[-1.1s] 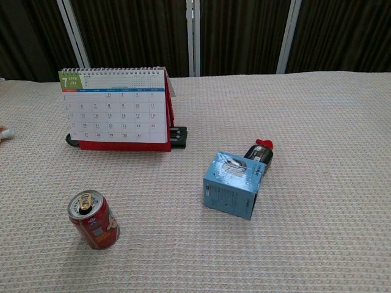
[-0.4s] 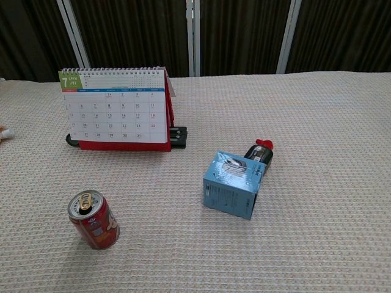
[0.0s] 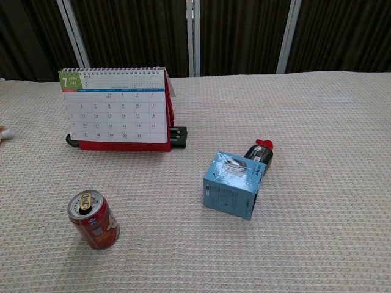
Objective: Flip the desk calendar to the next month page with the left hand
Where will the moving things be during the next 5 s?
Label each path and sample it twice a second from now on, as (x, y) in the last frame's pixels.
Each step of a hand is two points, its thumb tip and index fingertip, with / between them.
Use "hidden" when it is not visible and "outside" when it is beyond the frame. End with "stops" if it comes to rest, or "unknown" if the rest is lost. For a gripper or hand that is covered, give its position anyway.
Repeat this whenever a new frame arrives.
white desk calendar page: (115, 106) (115, 106) (115, 106) (115, 106) (114, 105) (108, 84) (105, 54) (106, 34) (117, 48) (118, 60) (117, 59)
left robot hand: outside outside (0, 160)/(15, 113) (6, 176)/(50, 130) (22, 174)/(75, 130) (38, 159)/(92, 117) (51, 112)/(92, 72) (62, 69)/(83, 27) (61, 105)/(82, 53) (58, 109)/(79, 58) (53, 98)/(71, 43)

